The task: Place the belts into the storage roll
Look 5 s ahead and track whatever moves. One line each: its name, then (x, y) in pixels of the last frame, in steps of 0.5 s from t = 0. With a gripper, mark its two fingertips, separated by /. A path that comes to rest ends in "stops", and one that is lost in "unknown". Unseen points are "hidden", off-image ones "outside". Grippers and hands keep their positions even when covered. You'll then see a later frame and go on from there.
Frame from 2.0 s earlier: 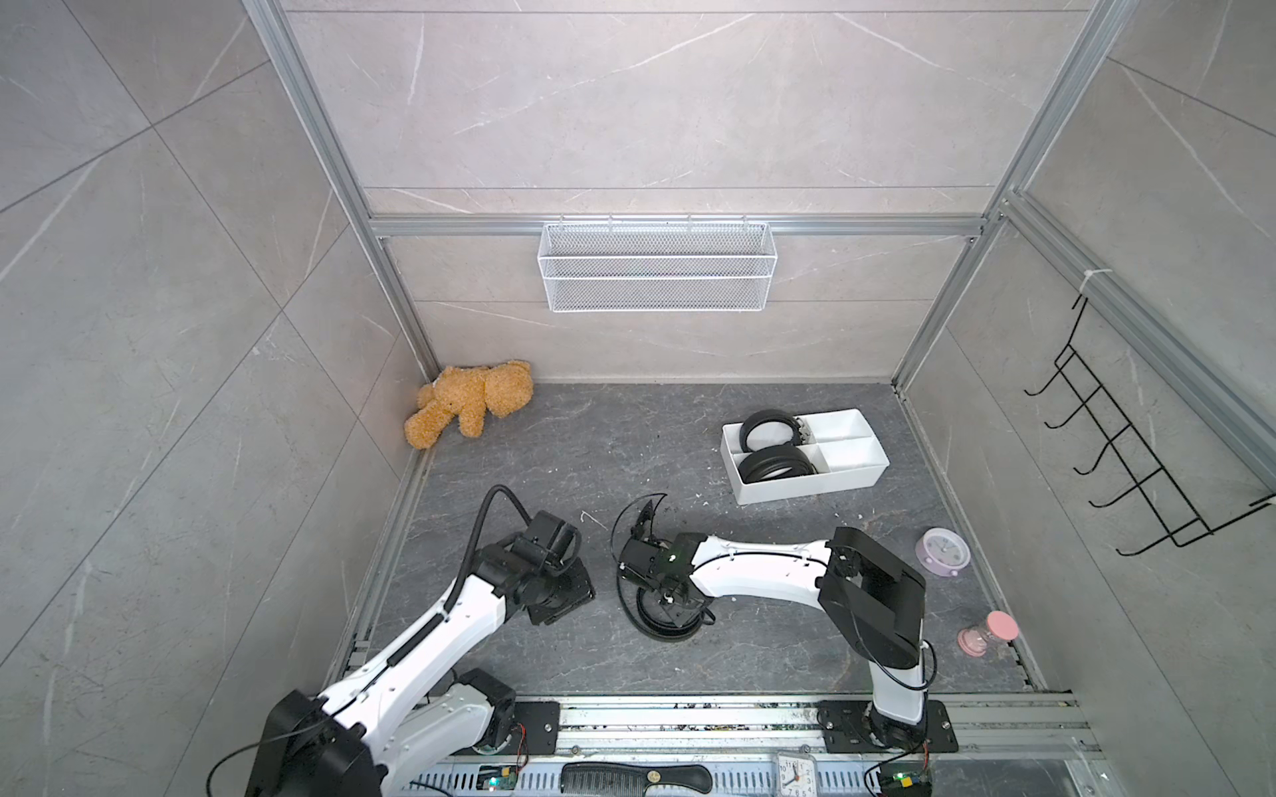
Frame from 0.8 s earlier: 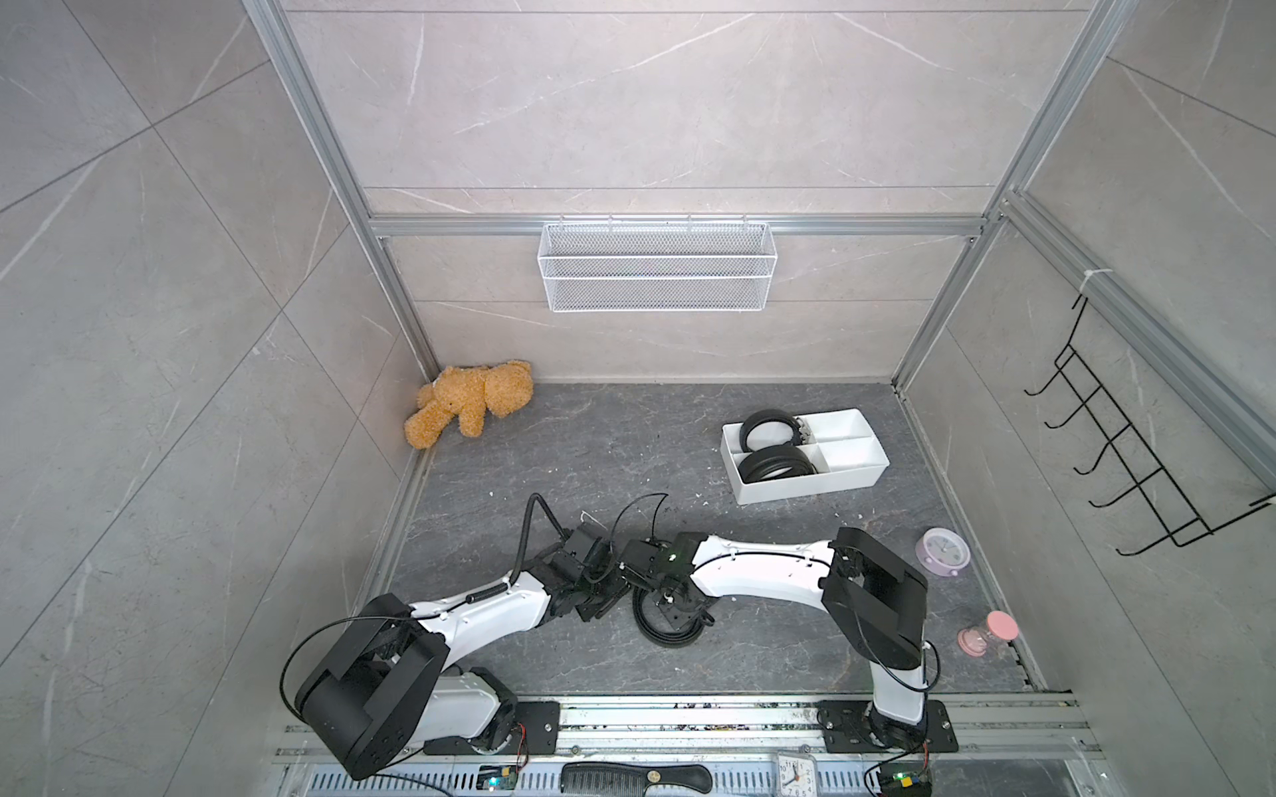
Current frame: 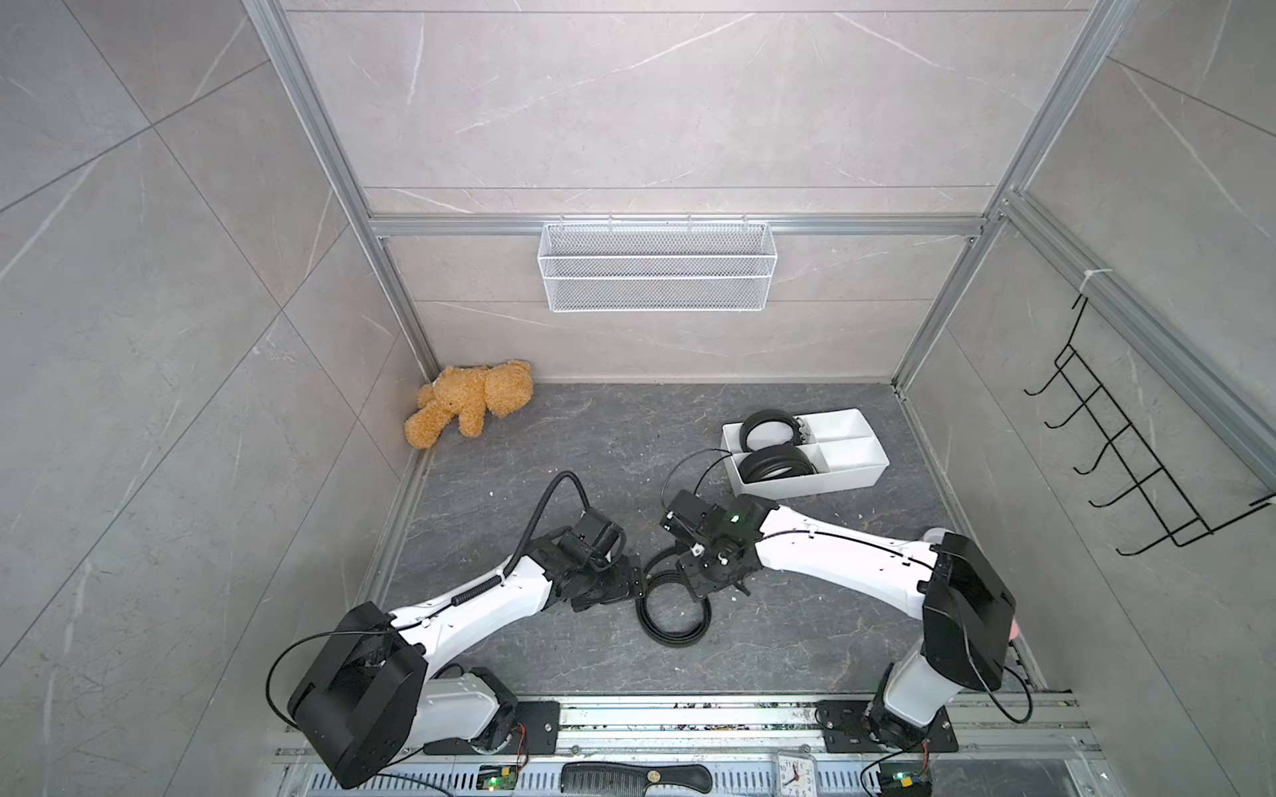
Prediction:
robot's left gripper: (607, 595)/(646, 585) (628, 594)/(668, 600) (627, 601)/(657, 607) (632, 599)/(651, 602) (640, 600)/(645, 601) (640, 600)/(646, 601) (640, 600)/(646, 601) (640, 601)/(646, 602) (640, 600)/(645, 601) (639, 601)/(645, 601) (631, 580)/(665, 581)
robot's right gripper: (691, 587)/(720, 572) (685, 528)/(715, 515) (664, 533)/(690, 517) (709, 585)/(734, 571) (708, 614)/(737, 604) (712, 599)/(747, 588) (687, 595)/(719, 579) (678, 600)/(705, 589) (682, 594)/(707, 589) (684, 591)/(697, 589) (695, 598)/(708, 595)

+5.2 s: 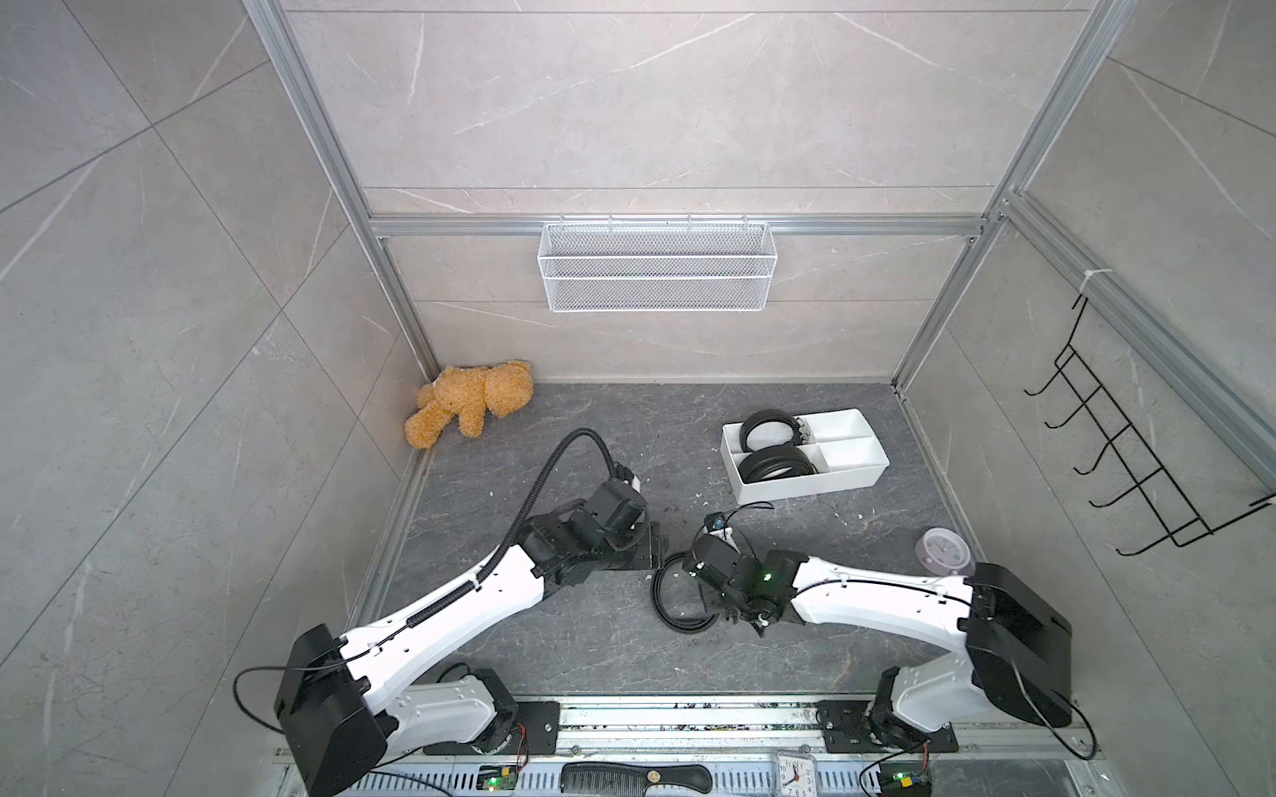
black coiled belt: (688, 592) (762, 490) (833, 426) (837, 414) (854, 416) (852, 425) (827, 435) (821, 442) (827, 448) stops
robot's left gripper: (633, 545)/(667, 544) (602, 558)/(638, 554) (611, 560)/(646, 555) stops
robot's right gripper: (709, 581)/(723, 578) (789, 486)/(804, 485) (860, 424)/(874, 426) (861, 409)/(875, 410) (876, 414)/(888, 416) (873, 427)/(883, 432) (842, 441)/(852, 445) (842, 441)/(853, 445) (841, 444)/(858, 448) (838, 438)/(875, 446) (850, 450)/(888, 464)

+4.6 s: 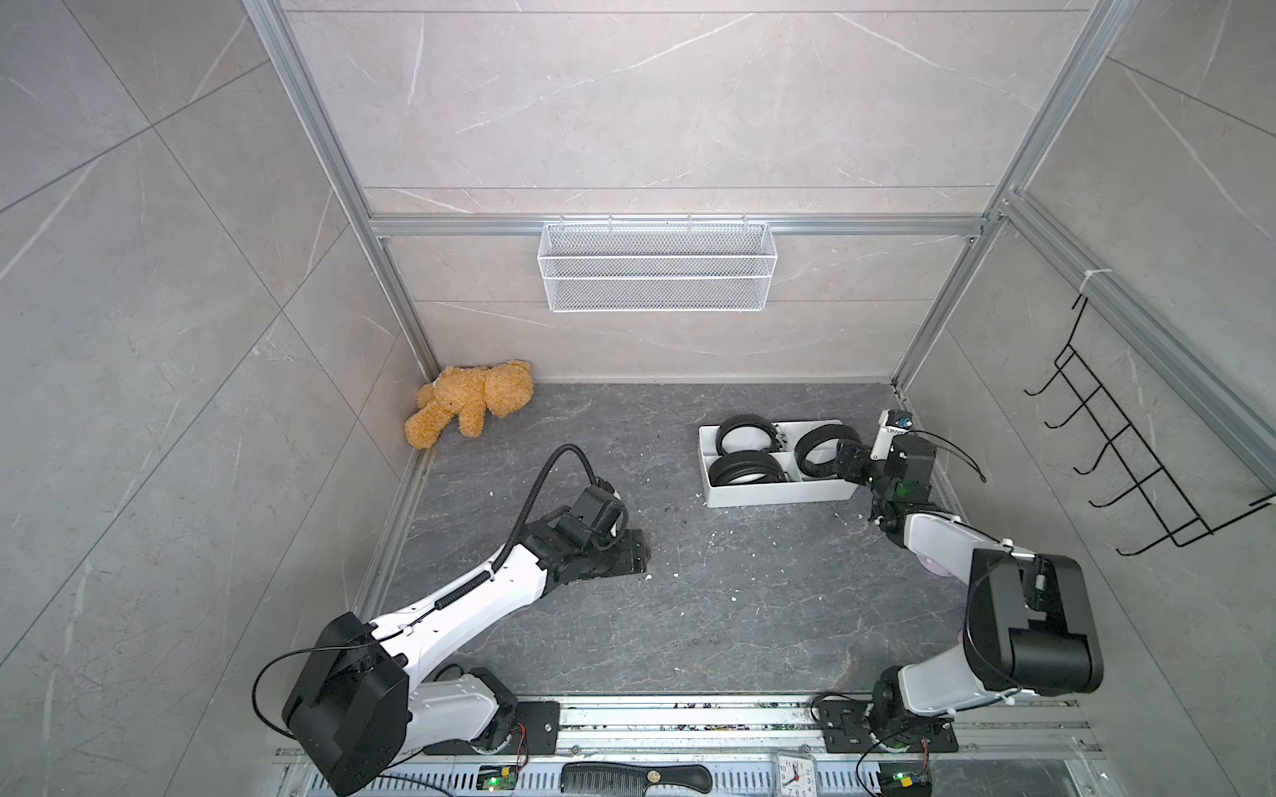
robot's right gripper: (839, 441)/(878, 450) (855, 445)/(893, 461) (874, 436)/(886, 447) (856, 438)/(862, 449) (858, 461)/(864, 474) (870, 462)/(876, 473) (849, 466)/(859, 480) (853, 465)/(869, 486) (859, 420)/(873, 432) (823, 432)/(838, 442) (832, 431)/(848, 442)

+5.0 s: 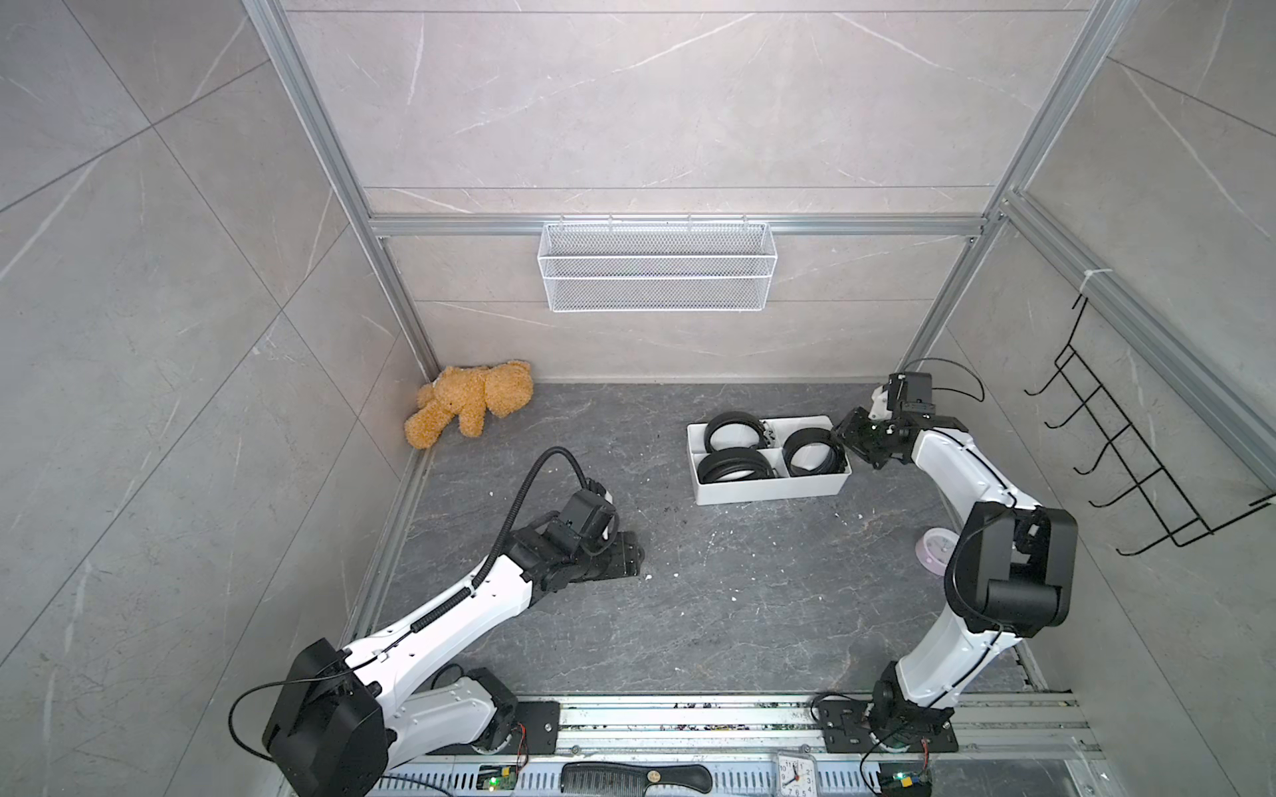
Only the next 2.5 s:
robot's left gripper: (607, 560)/(643, 555) (604, 558)/(640, 553) (544, 517)/(592, 509) (498, 519)/(546, 509) (489, 511)/(537, 506) (483, 501)/(530, 495)
robot's right gripper: (832, 431)/(848, 442) (845, 441)/(865, 458) (839, 467)/(871, 483) (804, 502)/(850, 503) (794, 503)/(839, 498) (802, 491)/(849, 489)

